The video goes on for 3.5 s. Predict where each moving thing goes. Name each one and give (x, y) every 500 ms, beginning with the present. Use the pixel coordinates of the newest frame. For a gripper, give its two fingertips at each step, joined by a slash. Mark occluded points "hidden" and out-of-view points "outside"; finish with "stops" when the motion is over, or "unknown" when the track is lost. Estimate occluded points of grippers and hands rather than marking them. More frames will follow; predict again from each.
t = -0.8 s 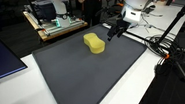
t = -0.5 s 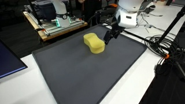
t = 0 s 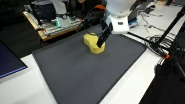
gripper: (99, 47)/(106, 38) (92, 49)/(97, 39) (88, 51)/(93, 39) (85, 51)/(92, 39) (78, 48)/(87, 39) (77, 39)/(87, 32) (82, 27)/(92, 23) (82, 15)/(92, 13)

